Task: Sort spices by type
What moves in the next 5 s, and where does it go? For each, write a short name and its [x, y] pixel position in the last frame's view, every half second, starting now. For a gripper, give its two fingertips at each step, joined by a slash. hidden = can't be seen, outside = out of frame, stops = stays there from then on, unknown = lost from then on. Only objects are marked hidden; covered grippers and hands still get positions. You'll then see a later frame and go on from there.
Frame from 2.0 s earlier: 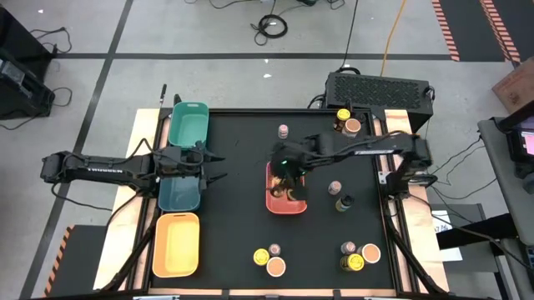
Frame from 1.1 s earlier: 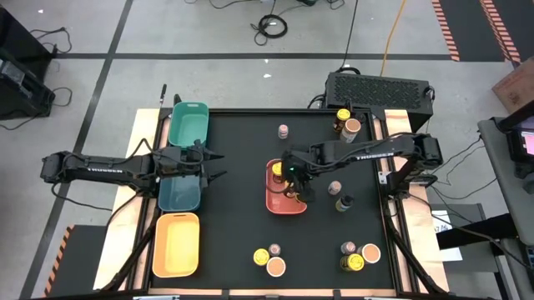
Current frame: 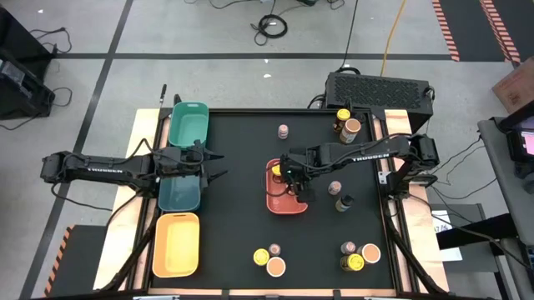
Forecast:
left gripper: [224, 157]/[228, 171] [224, 157]/[228, 171] [224, 157]/[228, 171] [239, 155]/[241, 170] [257, 154]/[257, 171] [265, 158]/[264, 175] [265, 158]/[264, 175] [265, 158]/[264, 175] [265, 158]/[264, 175] [265, 158]/[264, 175] [261, 157]/[260, 174]
right gripper: [288, 178]/[293, 193] [287, 176]/[293, 193] [286, 174]/[293, 193] [292, 156]/[296, 175] [303, 130]/[302, 147] [327, 102]/[316, 115] [337, 100]/[324, 113] [340, 105]/[327, 119] [342, 109]/[330, 123] [344, 112]/[333, 127] [337, 114]/[327, 129]
third gripper: outside outside outside outside outside [341, 279]/[359, 268] [341, 261]/[362, 250] [340, 261]/[359, 251] [340, 262]/[359, 252] [340, 263]/[358, 253] outside

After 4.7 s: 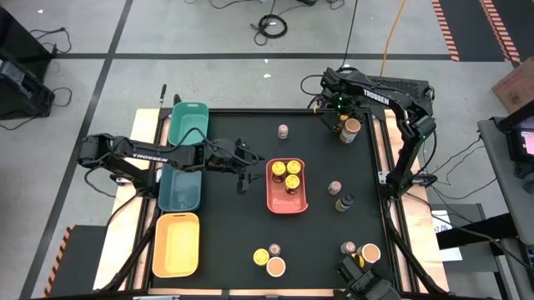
yellow-lidded spice jar: [341, 120] [328, 121] [316, 122] [303, 122] [279, 169] [275, 183] hidden hidden hidden hidden [277, 185]
left gripper: [265, 158]/[264, 175] [258, 156]/[258, 173] [251, 154]/[253, 171] [244, 152]/[247, 169] [240, 157]/[243, 173] stops
right gripper: [345, 113]/[334, 128] [332, 114]/[322, 129] [318, 115]/[310, 129] [304, 116]/[298, 130] [276, 163]/[279, 178] [273, 176]/[275, 191] stops

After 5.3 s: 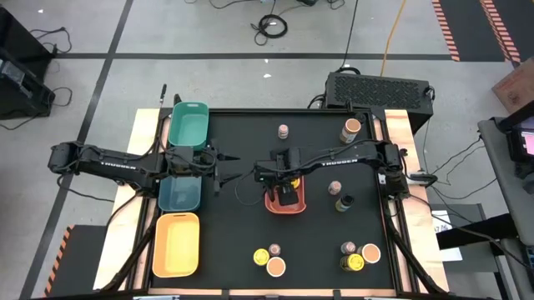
left gripper: [241, 159]/[242, 175] [241, 159]/[242, 175] [241, 159]/[242, 175] [241, 159]/[242, 175] [241, 167]/[241, 182] [240, 181]/[238, 197] [238, 196]/[234, 213] [229, 207]/[214, 231] [234, 215]/[217, 233] [239, 220]/[221, 234] [244, 215]/[235, 232]
right gripper: [275, 178]/[278, 193] [274, 177]/[278, 193] [274, 176]/[279, 195] [273, 174]/[278, 194] [268, 185]/[274, 206] [261, 206]/[269, 225] [255, 228]/[264, 245] [260, 246]/[272, 262] [258, 244]/[270, 261] stops

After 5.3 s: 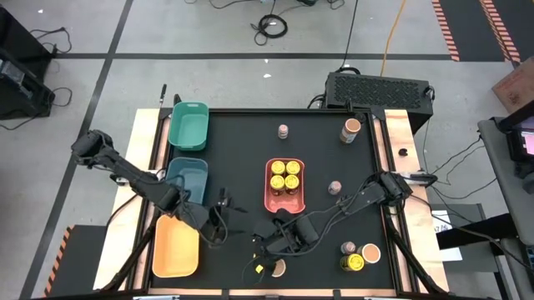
yellow-lidded spice jar: [261, 257] hidden [261, 257] hidden hidden hidden hidden hidden hidden hidden [281, 186]
left gripper: [248, 212]/[244, 232] [251, 210]/[247, 229] [251, 210]/[247, 229] [251, 210]/[247, 229] [251, 210]/[247, 229] [251, 210]/[247, 229] [251, 210]/[247, 229] [250, 210]/[246, 229] [249, 210]/[245, 229] [249, 196]/[248, 216] [232, 184]/[233, 202]
right gripper: [257, 242]/[270, 258] [256, 244]/[269, 261] [255, 248]/[268, 264] [255, 249]/[268, 264] [256, 251]/[267, 264] [257, 252]/[267, 263] [262, 247]/[272, 260] [267, 243]/[276, 256] [272, 203]/[278, 217] [267, 197]/[273, 211] [277, 180]/[282, 194]

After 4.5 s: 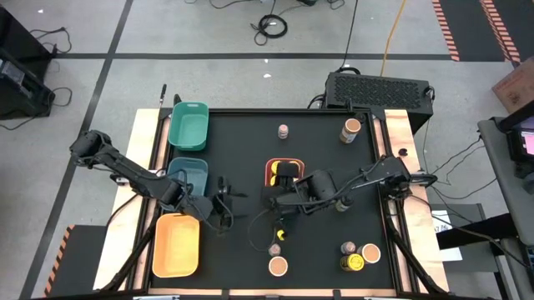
yellow-lidded spice jar: hidden [281, 186] [281, 190] [279, 192] [278, 197] stops
left gripper: [249, 196]/[248, 216] [232, 184]/[233, 202] stops
right gripper: [267, 197]/[273, 211] [277, 180]/[282, 194] [276, 184]/[281, 198] [275, 185]/[280, 199] [274, 190]/[279, 204] [273, 191]/[279, 204] [273, 191]/[279, 204] [273, 187]/[280, 206] stops

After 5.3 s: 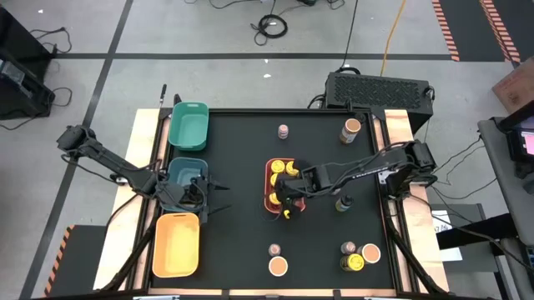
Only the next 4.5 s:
yellow-lidded spice jar: [352, 262] [352, 262] [352, 262] hidden hidden hidden hidden hidden hidden [295, 201]
left gripper: [231, 188]/[232, 205] [238, 195]/[238, 212] [243, 200]/[242, 217] stops
right gripper: [273, 188]/[281, 208] [286, 204]/[296, 221] [309, 229]/[322, 243] [336, 255]/[353, 266] [342, 259]/[359, 268] [342, 260]/[358, 269] [343, 260]/[358, 269] [341, 258]/[354, 267] [327, 242]/[339, 252] [301, 209]/[310, 221]

